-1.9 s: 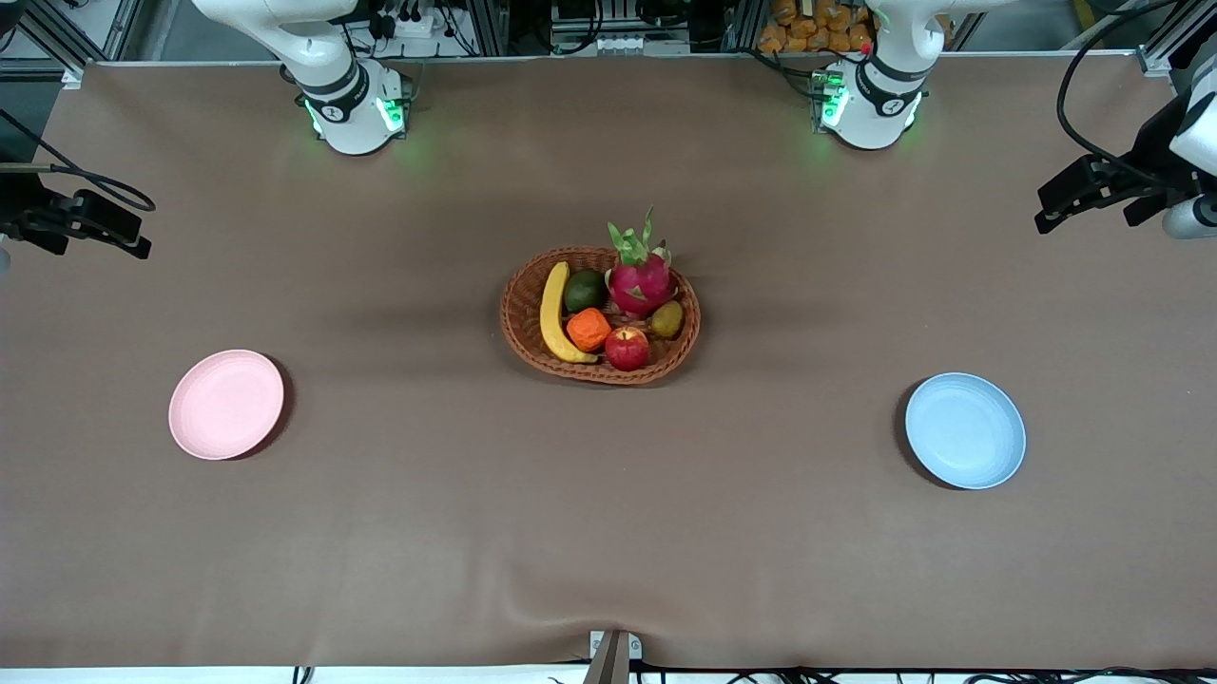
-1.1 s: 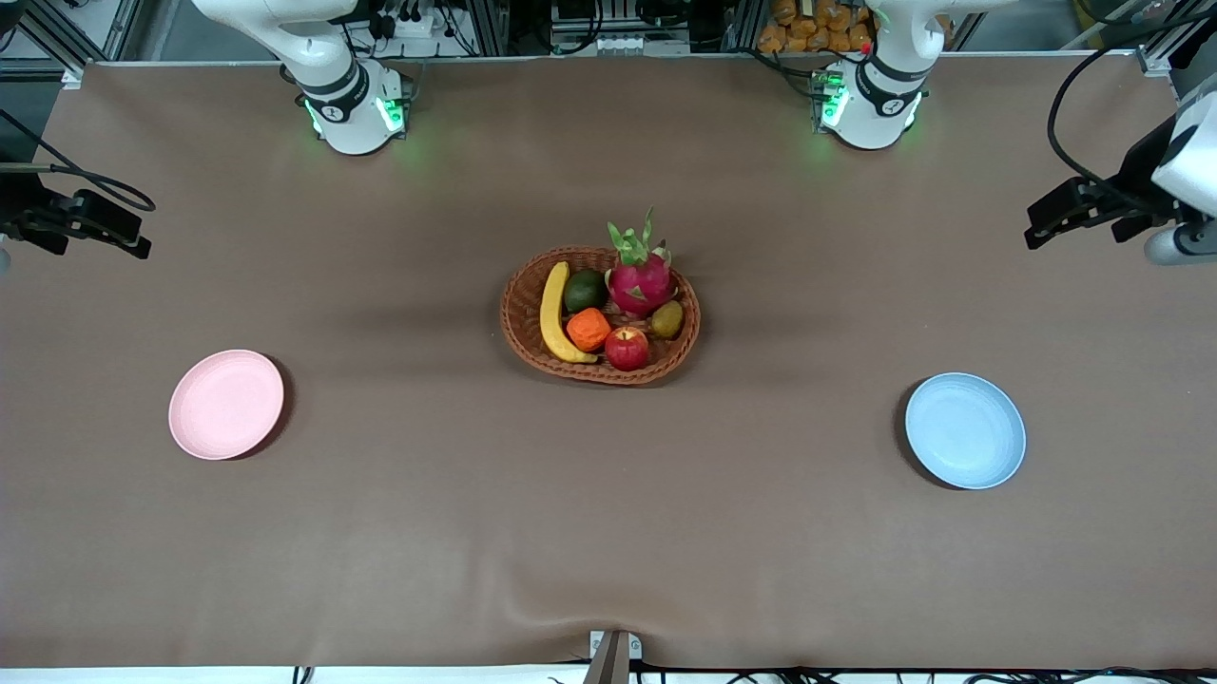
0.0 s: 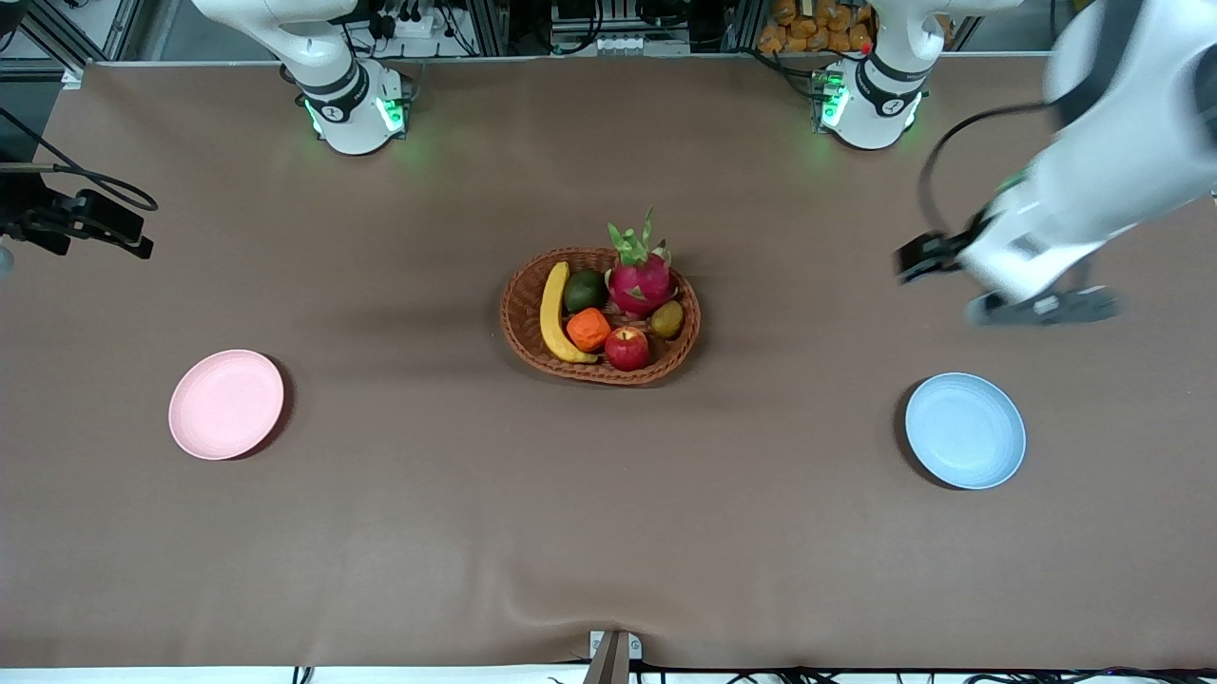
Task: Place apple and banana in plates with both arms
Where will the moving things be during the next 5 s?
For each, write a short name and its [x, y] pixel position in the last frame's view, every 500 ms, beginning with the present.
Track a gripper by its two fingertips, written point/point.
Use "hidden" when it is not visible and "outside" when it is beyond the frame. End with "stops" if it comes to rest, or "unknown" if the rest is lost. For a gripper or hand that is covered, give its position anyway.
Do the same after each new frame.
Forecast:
red apple: [627, 348] [627, 348] [627, 348] hidden hidden hidden [723, 363] [829, 386] [919, 405] [941, 412] [963, 418]
robot's left gripper: [911, 275]/[984, 272] [712, 329]/[771, 316] [633, 351]/[682, 330] [599, 351]/[645, 330] [602, 348]/[647, 332] [603, 350]/[639, 337] [664, 354]/[704, 332] [824, 398]/[860, 371] [926, 414]/[960, 392] [949, 416]/[984, 402] [958, 428]/[1005, 411]
robot's right gripper: [71, 248]/[147, 252] [71, 248]/[147, 252] [70, 248]/[146, 251] [125, 257]/[201, 254] [268, 314]/[336, 301] [364, 365]/[426, 346] [437, 360]/[493, 339] [508, 289]/[559, 278] [520, 274]/[568, 265] [542, 280]/[590, 274] [540, 282]/[587, 276]

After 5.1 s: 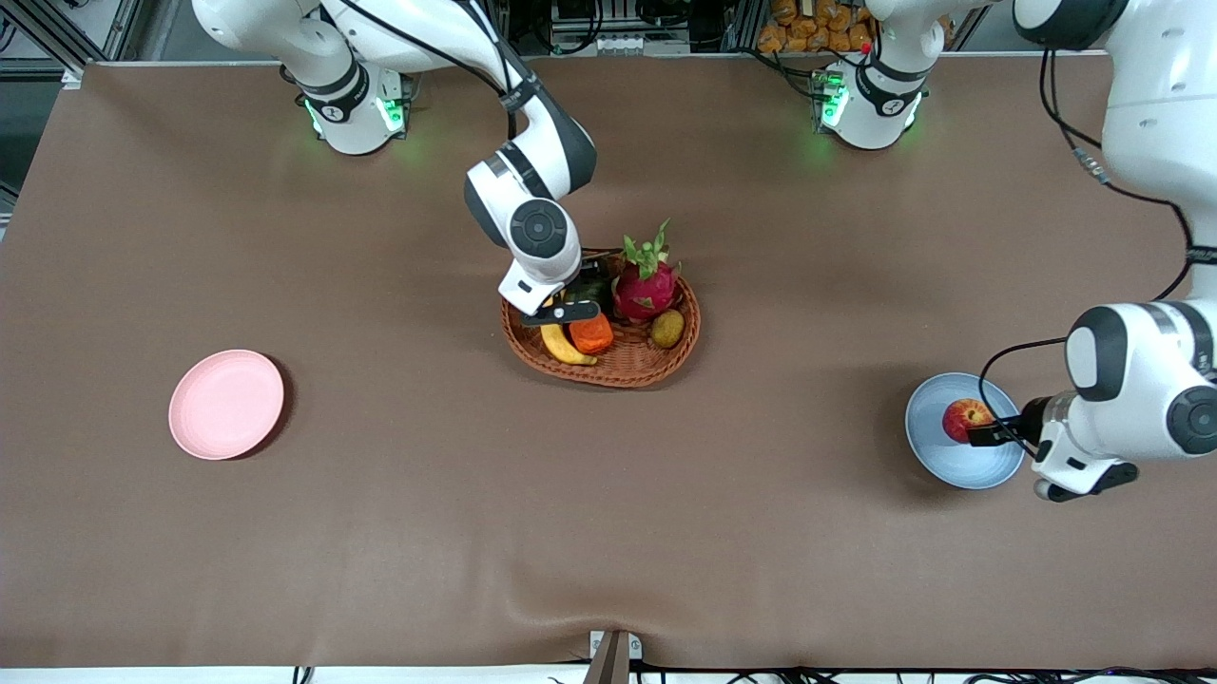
yellow banana: [557, 321] [557, 321] [557, 321] [557, 321] [568, 325] [544, 331] [463, 342] [303, 359] [194, 376] [190, 393] [198, 398]
robot's left gripper: [972, 433]/[1022, 417] [1012, 421]/[1075, 406] [1054, 332]/[1134, 317] [1085, 276]/[1167, 262] [1084, 268]/[1168, 258] [1087, 263]/[1172, 254] [1075, 241]/[1164, 234] [1071, 238]/[1159, 232] [1063, 227]/[1152, 225] stops
robot's right gripper: [537, 283]/[585, 277] [524, 289]/[573, 283] [521, 285]/[569, 278] [532, 287]/[570, 282] [548, 290]/[568, 288] [537, 290]/[558, 288] [464, 290]/[486, 292] [296, 307]/[319, 313] [170, 330]/[193, 334] [177, 350]/[200, 353] [183, 360]/[213, 362]

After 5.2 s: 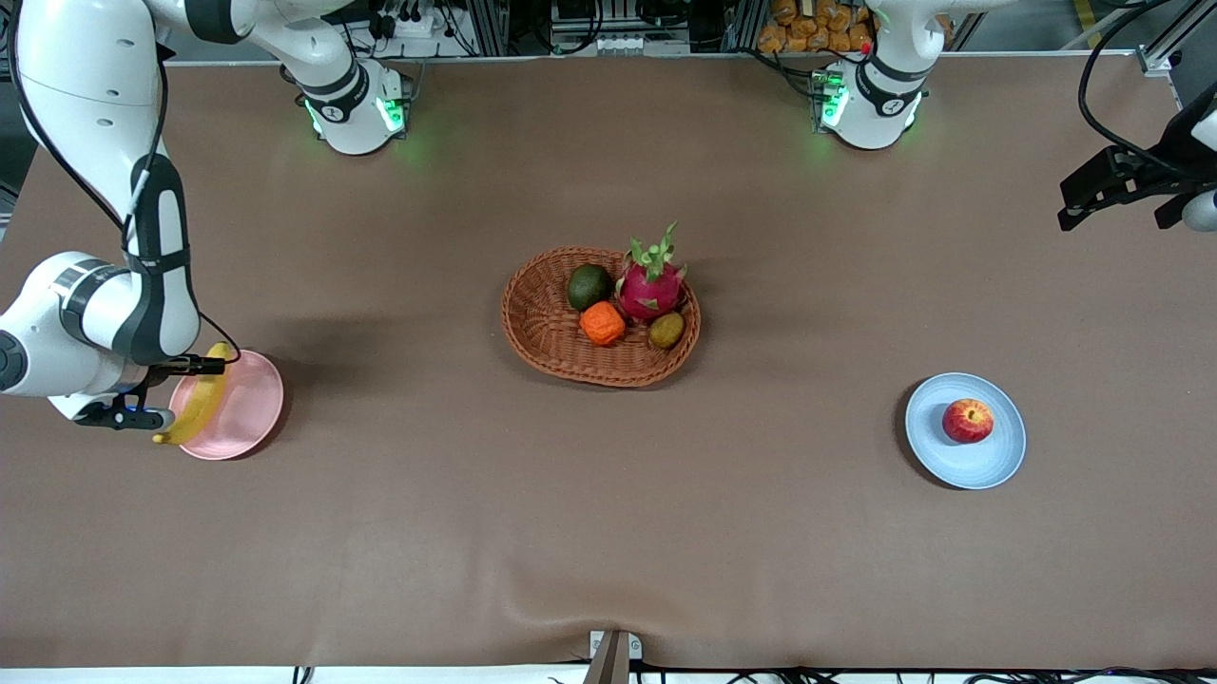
robot's left gripper: [1066, 224]/[1155, 221] [1066, 221]/[1155, 218] [1064, 214]/[1152, 211] [1059, 213]/[1147, 211] [1068, 201]/[1158, 199] [1065, 194]/[1153, 192] [1063, 194]/[1152, 191] [1053, 191]/[1142, 190] stops
robot's right gripper: [173, 363]/[218, 366] [147, 385]/[203, 385] [141, 414]/[203, 408] [201, 404]/[263, 389] [226, 365]/[287, 352] [129, 306]/[197, 300] [83, 250]/[154, 257] [80, 241]/[151, 253] [74, 242]/[148, 251] stops

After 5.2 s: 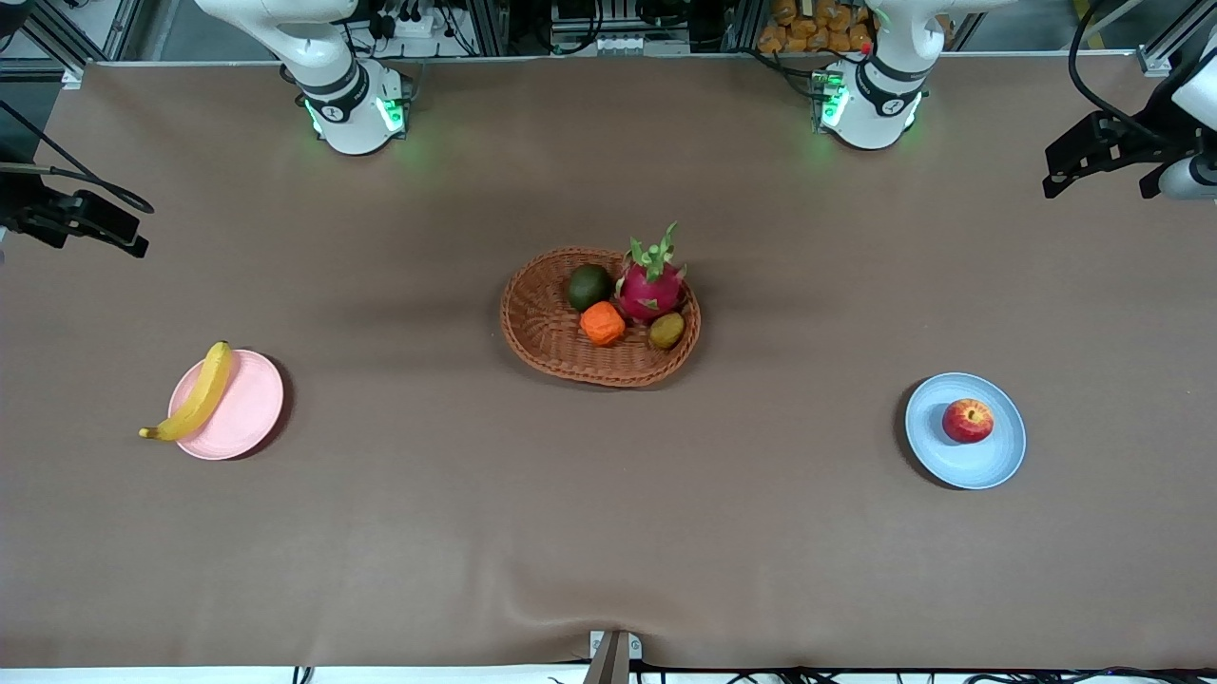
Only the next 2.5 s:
robot's left gripper: [1050, 191]/[1138, 190] [1050, 197]/[1138, 197] [1049, 211]/[1137, 211] [1045, 214]/[1134, 215] [1057, 216]/[1149, 215] [1057, 217]/[1148, 215]

